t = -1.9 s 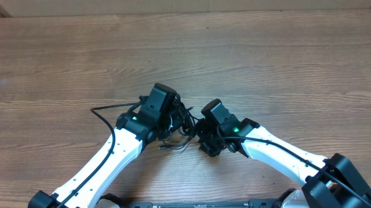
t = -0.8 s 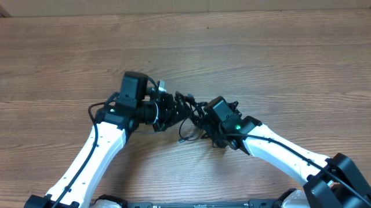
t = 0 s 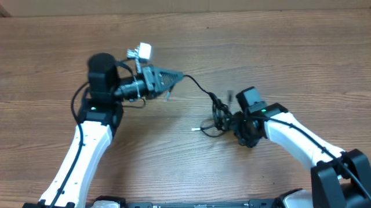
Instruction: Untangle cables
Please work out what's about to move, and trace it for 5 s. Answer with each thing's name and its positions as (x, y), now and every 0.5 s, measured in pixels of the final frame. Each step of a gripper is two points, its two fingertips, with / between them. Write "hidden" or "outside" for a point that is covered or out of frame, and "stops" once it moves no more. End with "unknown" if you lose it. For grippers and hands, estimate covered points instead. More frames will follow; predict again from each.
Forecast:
black cable bundle: (217, 112) (214, 107) (214, 107) (214, 107) (214, 107) (214, 107) (209, 106) (204, 99) (202, 95) (207, 92) (202, 93)
robot's left gripper: (181, 74)/(181, 74) (180, 74)/(180, 73) (172, 91)/(186, 86) (177, 95)/(196, 92) (192, 102)/(211, 101) (198, 95)/(212, 93) (204, 97)/(204, 97) (193, 79)/(193, 79) (191, 80)/(191, 80) (200, 76)/(200, 76) (193, 73)/(194, 73)
robot's right gripper: (230, 130)/(242, 139) (238, 124)/(252, 134) (236, 114)/(253, 124) (236, 99)/(256, 110) (240, 84)/(262, 96) (240, 84)/(263, 97) (241, 86)/(264, 99) (240, 86)/(262, 99) (221, 85)/(239, 94) (219, 88)/(229, 92) (215, 94)/(215, 94)

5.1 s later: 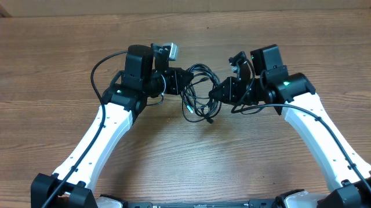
black cable bundle: (201, 93) (203, 102) (192, 106) (193, 106) (199, 103) (199, 104) (195, 101) (188, 94) (187, 91) (187, 91) (183, 96)
robot's left gripper: (190, 74)/(190, 74) (149, 68)/(167, 63) (172, 66)/(185, 72) (180, 79)/(187, 86) (179, 88)/(184, 93) (184, 94)/(185, 94) (181, 92)/(181, 92) (180, 85)/(180, 85) (183, 86)/(183, 86) (184, 84)/(184, 85) (185, 77)/(185, 77)
robot's right gripper: (213, 96)/(213, 96) (214, 101)/(214, 101) (208, 103)/(208, 103) (207, 103)/(207, 103) (211, 100)/(211, 99) (211, 100)/(211, 100) (206, 105)/(215, 93) (200, 90)/(216, 89) (209, 70)/(221, 89) (197, 83)/(205, 97) (196, 90)/(201, 99)

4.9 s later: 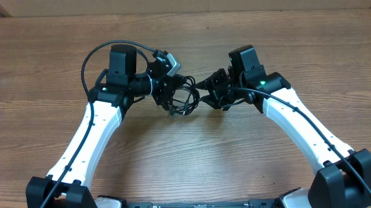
black cable bundle: (183, 96) (181, 95) (180, 96) (180, 92) (181, 88) (182, 85) (181, 85) (182, 87) (191, 98) (194, 107) (196, 107)
robot's left gripper: (184, 79)/(185, 80) (185, 76)/(185, 76) (185, 73)/(185, 73) (192, 70)/(193, 70) (182, 57)/(183, 57) (181, 57)/(181, 56) (181, 64)/(181, 64) (185, 62)/(185, 62) (191, 64)/(191, 64) (167, 63)/(171, 63) (181, 84)/(200, 78)
robot's right gripper: (196, 89)/(201, 98) (195, 90)/(201, 101) (195, 89)/(201, 100) (193, 88)/(200, 100) (192, 88)/(199, 101) (196, 80)/(206, 97) (206, 70)/(222, 88) (192, 77)/(202, 98) (195, 87)/(197, 92) (204, 97)/(204, 97) (207, 96)/(207, 96)

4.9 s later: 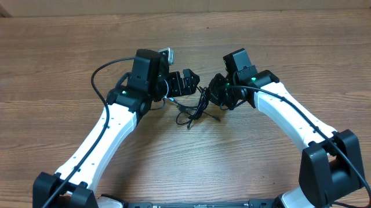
black cable bundle: (196, 107) (198, 107) (204, 99) (211, 93) (217, 96) (228, 106) (228, 106) (228, 106) (227, 109) (219, 111) (193, 102)
robot's left gripper: (175, 83)/(198, 79) (199, 92)/(201, 90) (200, 75)/(200, 75) (194, 68)/(194, 68) (190, 72)/(194, 68) (184, 79)/(192, 74) (183, 86)/(193, 80) (176, 92)/(192, 83) (175, 92)/(192, 82) (172, 92)/(189, 83) (155, 93)/(172, 80)
robot's right gripper: (207, 96)/(207, 96) (207, 97)/(207, 97) (213, 94)/(213, 95) (229, 87)/(229, 87) (232, 81)/(241, 89) (263, 92)/(287, 106) (228, 98)/(252, 99) (223, 119)/(235, 111) (221, 121)/(232, 112) (208, 119)/(209, 119) (180, 83)/(196, 85)

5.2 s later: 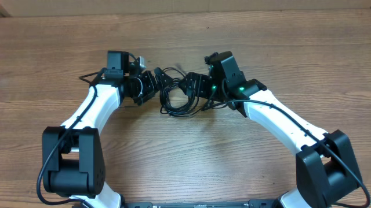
black cable bundle: (179, 96) (181, 95) (179, 95) (173, 93) (175, 90) (177, 88) (182, 86) (194, 91) (196, 87) (192, 91) (191, 92)
robot's left gripper: (156, 94)/(173, 81) (157, 109)/(178, 99) (164, 108)/(167, 106) (148, 85)/(174, 80) (153, 109)/(166, 94) (159, 99)/(160, 99) (167, 80)/(167, 80) (182, 82)/(182, 82) (182, 75)/(183, 75) (161, 71)/(175, 69) (173, 78)/(180, 81)
robot's right gripper: (182, 85)/(204, 89) (213, 88)/(236, 97) (216, 90)/(240, 100) (217, 92)/(240, 102) (216, 90)/(240, 100) (212, 91)/(236, 97) (199, 93)/(217, 90) (199, 91)/(213, 85) (207, 87)/(207, 87) (201, 94)/(201, 94) (201, 93)/(201, 93)

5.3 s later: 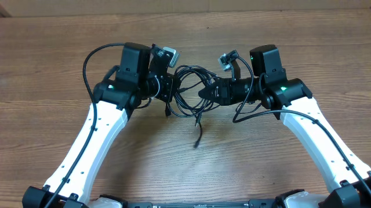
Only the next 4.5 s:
black cable bundle: (192, 93) (194, 92) (186, 84) (179, 79) (185, 81) (190, 84) (189, 80) (188, 77) (186, 75) (183, 78)
robot's left gripper: (178, 82)/(179, 83) (180, 78)/(180, 78) (169, 72)/(170, 72) (165, 68)/(165, 68) (178, 72)/(178, 72) (182, 70)/(182, 70) (188, 67)/(188, 67) (183, 62)/(183, 62) (175, 59)/(175, 59) (171, 64)/(171, 64)
robot's right gripper: (201, 94)/(201, 94) (203, 94)/(203, 94) (217, 99)/(218, 99) (217, 94)/(222, 94) (205, 85)/(211, 83) (201, 88)/(208, 86) (202, 89)/(209, 86) (202, 96)/(206, 94) (218, 92)/(219, 92) (212, 89)/(219, 88)

